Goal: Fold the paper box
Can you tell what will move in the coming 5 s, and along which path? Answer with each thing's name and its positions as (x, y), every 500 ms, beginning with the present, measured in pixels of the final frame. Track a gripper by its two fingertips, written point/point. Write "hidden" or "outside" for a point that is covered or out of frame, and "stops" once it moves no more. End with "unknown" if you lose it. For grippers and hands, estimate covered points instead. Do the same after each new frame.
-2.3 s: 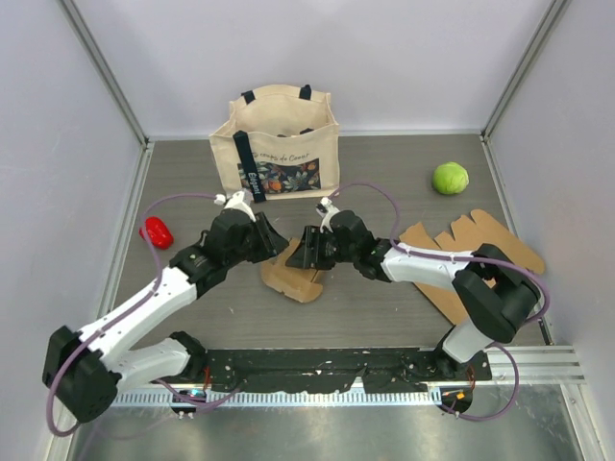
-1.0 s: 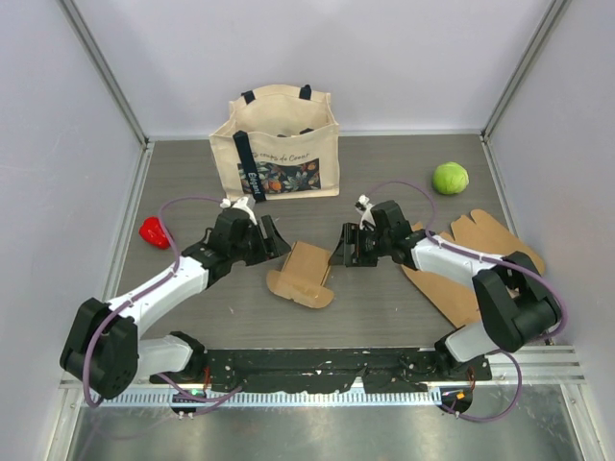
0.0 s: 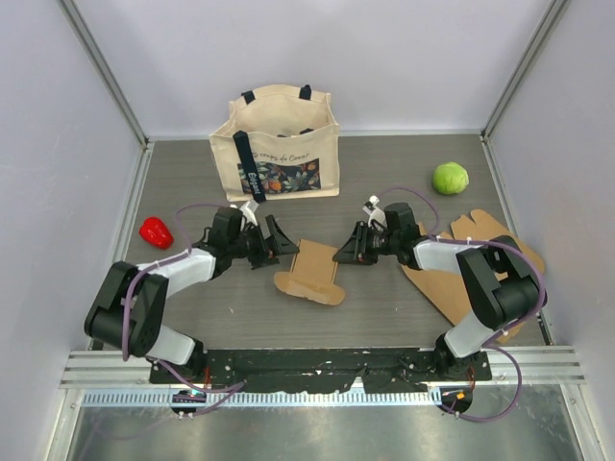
brown paper box: (312, 272) (316, 270) (324, 268) (313, 268) (306, 276) (304, 272) (305, 269) (311, 273) (326, 265) (328, 270) (329, 271)
robot's left gripper: (278, 259)/(297, 249) (298, 264)/(312, 254) (305, 270)/(313, 256) (295, 282)/(295, 261) (291, 284)/(290, 263) (289, 284)/(287, 262) (287, 282)/(285, 260) (277, 286)/(275, 255) (246, 261)/(260, 248) (259, 268)/(275, 261) (283, 253)/(301, 255)
robot's right gripper: (335, 258)/(339, 260) (337, 258)/(341, 260) (339, 255)/(352, 260) (341, 234)/(363, 228) (302, 284)/(312, 252) (301, 295)/(301, 264) (293, 286)/(293, 262) (305, 288)/(304, 266) (314, 277)/(317, 253) (318, 286)/(323, 257) (329, 279)/(337, 249)

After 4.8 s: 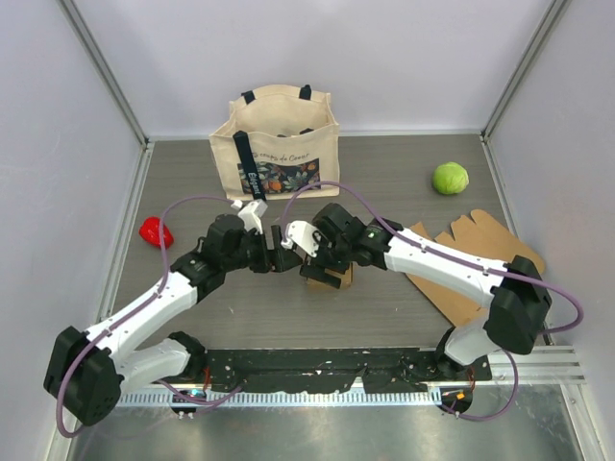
brown paper box: (330, 271) (328, 273) (329, 272) (328, 272) (327, 271) (327, 268) (329, 264) (332, 262) (333, 257) stops
robot's left gripper: (281, 259)/(301, 259) (286, 253)/(306, 267) (302, 258)/(311, 269) (295, 255)/(307, 269) (298, 261)/(304, 267) (305, 257)/(306, 258) (311, 252)/(311, 252) (314, 257)/(314, 257) (311, 262)/(311, 262) (294, 267)/(312, 273) (298, 249)/(313, 249)
robot's right gripper: (323, 278)/(331, 248) (335, 284)/(345, 254) (339, 282)/(351, 253) (335, 270)/(354, 245) (337, 264)/(361, 247) (337, 263)/(360, 248) (334, 263)/(356, 249) (335, 264)/(360, 251) (333, 263)/(359, 250) (350, 239)/(380, 235) (353, 245)/(369, 248)

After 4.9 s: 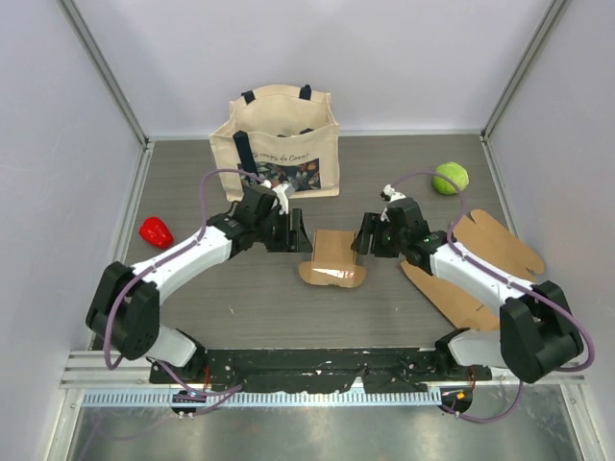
brown paper box: (333, 257) (334, 256) (341, 255) (333, 253) (325, 251) (317, 250) (313, 261) (313, 262) (322, 268) (329, 278) (328, 279)
robot's left gripper: (297, 249)/(312, 249) (298, 243)/(317, 239) (306, 249)/(327, 240) (325, 256)/(335, 243) (325, 257)/(329, 241) (310, 259)/(312, 239) (303, 271)/(306, 249) (301, 271)/(303, 249) (265, 271)/(276, 257) (274, 265)/(293, 270) (289, 264)/(304, 275)
robot's right gripper: (353, 247)/(371, 248) (353, 243)/(360, 246) (360, 244)/(363, 245) (358, 243)/(362, 245) (350, 238)/(374, 233) (319, 281)/(332, 249) (314, 285)/(320, 254) (319, 273)/(325, 250) (325, 281)/(331, 258) (332, 292)/(340, 265) (331, 292)/(342, 265)

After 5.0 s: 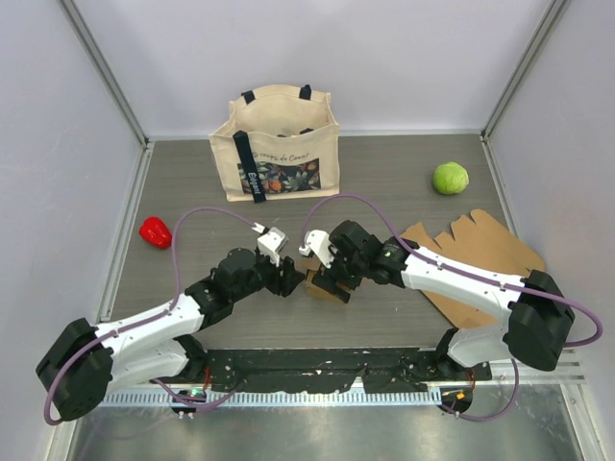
robot's left gripper: (290, 264)/(304, 274) (302, 256)/(308, 262) (309, 257)/(309, 257) (305, 252)/(312, 256) (302, 258)/(310, 264) (307, 259)/(307, 259) (308, 257)/(308, 257) (311, 258)/(311, 258) (306, 261)/(306, 261) stops
robot's right gripper: (331, 292)/(342, 265) (331, 290)/(341, 265) (330, 287)/(340, 264) (330, 287)/(340, 264) (330, 287)/(340, 264) (331, 284)/(341, 263) (331, 282)/(342, 261) (330, 283)/(341, 261) (329, 283)/(340, 262) (336, 274)/(361, 258) (350, 279)/(369, 270)

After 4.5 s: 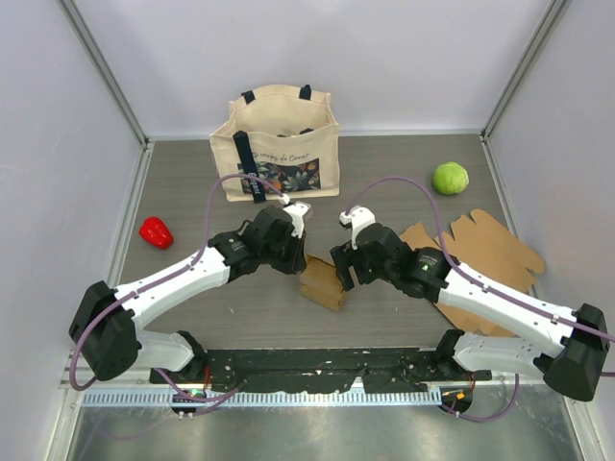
brown paper box: (323, 282) (325, 281) (328, 280) (328, 281) (328, 282) (328, 288) (328, 292) (329, 292) (326, 293) (325, 299) (324, 300)
robot's left gripper: (305, 265)/(305, 265) (304, 266)/(304, 266) (306, 270)/(306, 270) (306, 272)/(306, 272) (307, 277)/(307, 277) (304, 283)/(304, 283) (306, 285)/(306, 285) (301, 290)/(315, 295) (293, 267)/(309, 266) (301, 287)/(306, 287) (299, 294)/(305, 293)
robot's right gripper: (338, 274)/(364, 258) (351, 279)/(368, 271) (353, 279)/(354, 278) (350, 278)/(350, 278) (350, 279)/(350, 279) (340, 286)/(361, 282) (348, 265)/(366, 274) (346, 281)/(355, 286) (344, 281)/(358, 286) (342, 289)/(354, 291) (340, 298)/(347, 299)

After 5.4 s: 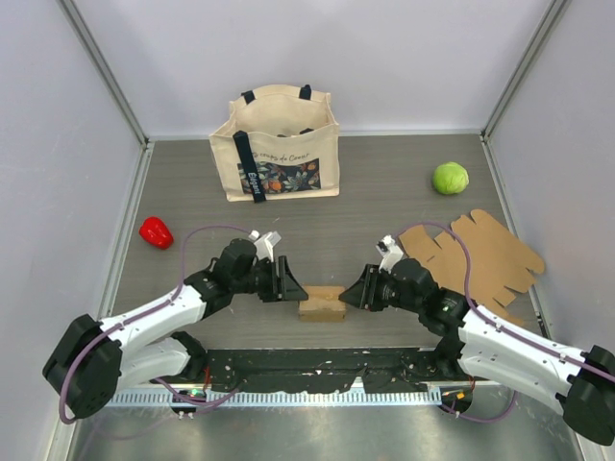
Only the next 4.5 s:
brown paper box: (322, 303) (327, 256) (326, 270) (339, 259) (357, 242) (371, 213) (379, 192) stops
robot's left gripper: (298, 296)/(307, 295) (309, 251)/(316, 251) (280, 265)/(306, 265) (300, 284)/(319, 274) (328, 263)/(343, 254) (356, 202)/(373, 197) (360, 193)/(382, 189) (344, 193)/(372, 191) (326, 209)/(353, 211) (298, 255)/(323, 261)
robot's right gripper: (340, 297)/(346, 297) (343, 255)/(351, 254) (339, 263)/(364, 260) (335, 260)/(350, 260) (355, 243)/(367, 246) (379, 202)/(392, 208) (383, 181)/(396, 188) (413, 178)/(437, 189) (394, 253)/(414, 252) (403, 269)/(413, 268)

